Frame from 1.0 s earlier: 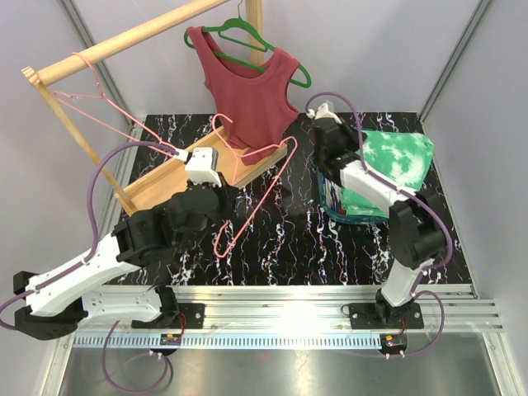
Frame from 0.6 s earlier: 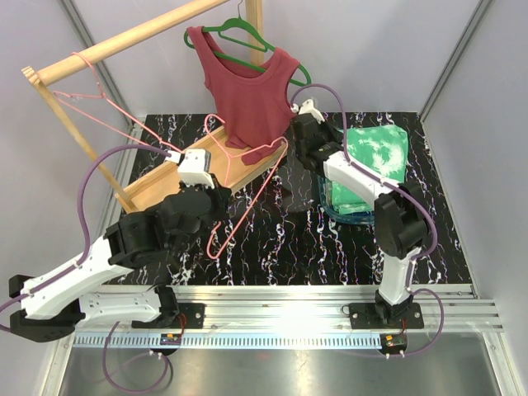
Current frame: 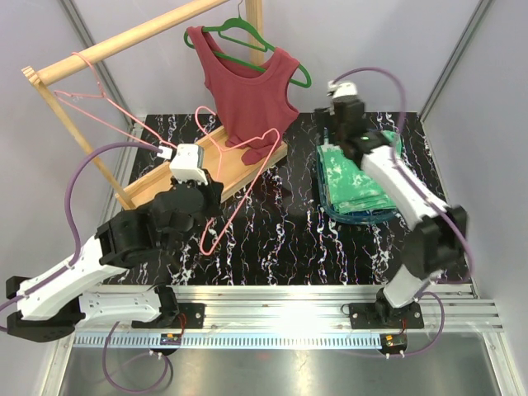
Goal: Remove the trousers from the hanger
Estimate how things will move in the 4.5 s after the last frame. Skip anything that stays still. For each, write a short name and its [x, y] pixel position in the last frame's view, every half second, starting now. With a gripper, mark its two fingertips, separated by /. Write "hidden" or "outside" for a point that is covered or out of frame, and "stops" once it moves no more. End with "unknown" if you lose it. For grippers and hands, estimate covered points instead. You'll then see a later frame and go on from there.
pink wire hanger: [235, 177] [212, 138] [188, 118] [171, 105] [170, 99] [170, 96] stops
robot's left gripper: [221, 184]/[221, 184] [204, 149]/[204, 149] [188, 133]/[188, 133] [163, 110]/[163, 110] [166, 100]/[166, 100] [166, 126]/[205, 121] [163, 197]/[197, 194] [139, 207]/[173, 200] [136, 211]/[169, 203] [132, 214]/[164, 204]
robot's right gripper: [324, 134]/[351, 130] [346, 158]/[371, 163] [348, 158]/[373, 165] [367, 136]/[398, 141] [355, 174]/[383, 176] [369, 194]/[400, 193] [393, 226]/[428, 225] [390, 219]/[426, 221] [389, 211]/[424, 214] [386, 211]/[421, 213]

